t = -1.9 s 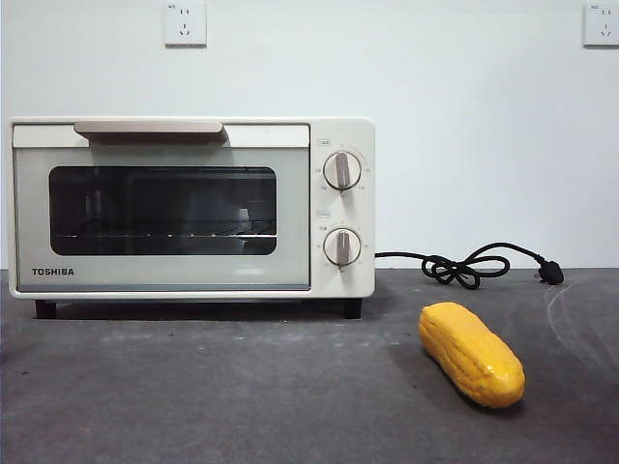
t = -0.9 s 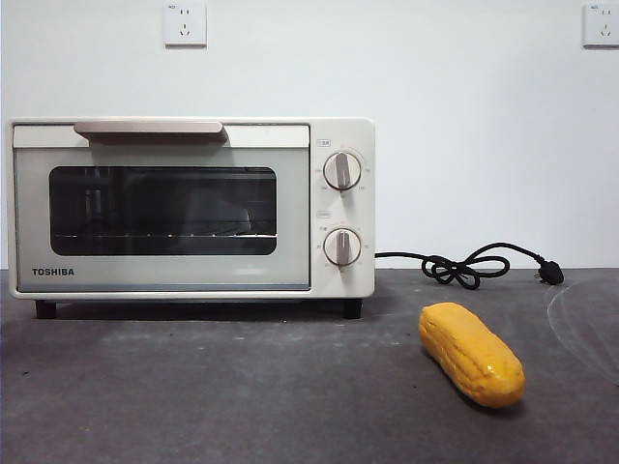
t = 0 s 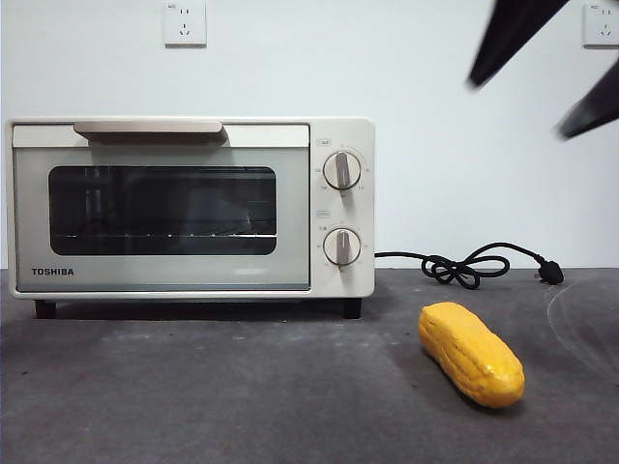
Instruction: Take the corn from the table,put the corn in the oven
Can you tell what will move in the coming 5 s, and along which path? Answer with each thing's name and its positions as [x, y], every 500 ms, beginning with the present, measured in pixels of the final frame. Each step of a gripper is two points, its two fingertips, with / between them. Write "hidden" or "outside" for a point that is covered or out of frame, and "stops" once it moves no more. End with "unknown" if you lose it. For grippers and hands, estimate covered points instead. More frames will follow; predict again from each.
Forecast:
yellow corn cob: [471, 355] [471, 355] [475, 356] [481, 336] [479, 221] [493, 66] [516, 14] [524, 13] [522, 11] [520, 10] [505, 5]
oven door with glass window: [161, 207] [161, 207] [161, 207] [161, 207] [161, 207] [161, 207] [161, 207] [161, 207] [158, 208] [153, 210] [148, 245]
left gripper: outside outside outside outside outside [119, 3]/[124, 3] [135, 48]/[140, 47] [142, 110]/[148, 108] [127, 130]/[134, 128] [109, 143]/[117, 141] [79, 165]/[89, 163]
right gripper: [472, 85]/[561, 133] [414, 253]/[510, 262] [419, 334]/[504, 330] [439, 337]/[494, 326] [441, 225]/[489, 210] [453, 64]/[498, 52] [472, 9]/[512, 1] [478, 7]/[517, 0] [476, 5]/[516, 0] [474, 3]/[514, 0] outside

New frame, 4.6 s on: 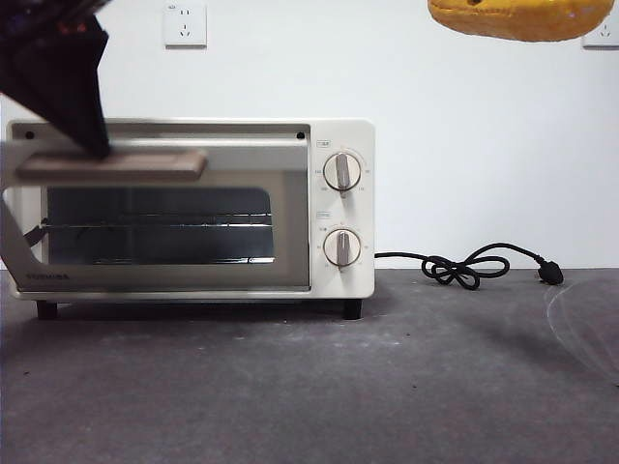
yellow corn cob: [520, 10] [498, 4] [336, 2] [197, 29] [127, 88] [134, 138] [183, 185] [202, 209] [205, 222] stops
oven door with glass window: [150, 216] [147, 254] [146, 291] [145, 313] stops
left gripper: [101, 157]/[108, 154] [73, 167]/[84, 165] outside outside outside outside outside outside outside outside outside
right gripper: [474, 3]/[514, 0] outside outside outside [108, 104]/[129, 70] [121, 149]/[139, 119] [173, 195]/[182, 166] [193, 221]/[195, 191] [198, 239]/[158, 208] [182, 241]/[130, 208] [162, 233]/[105, 197]

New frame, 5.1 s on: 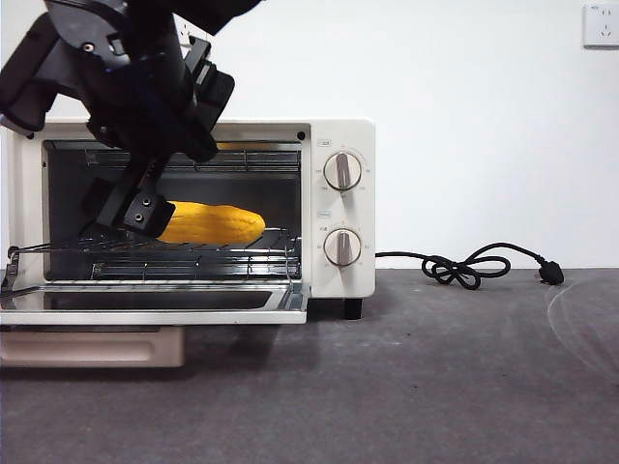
yellow corn cob: [208, 223] [208, 223] [208, 223] [208, 223] [208, 223] [208, 223] [208, 223] [208, 223] [213, 219] [223, 205] [226, 216]
oven door with glass window: [145, 313] [145, 313] [145, 313] [145, 313] [145, 313] [145, 313] [145, 313] [146, 312] [148, 301] [156, 213] [163, 207]
right gripper: [158, 230]/[101, 193] [104, 195]/[45, 182] [103, 52]/[157, 14] outside outside outside outside outside outside outside outside

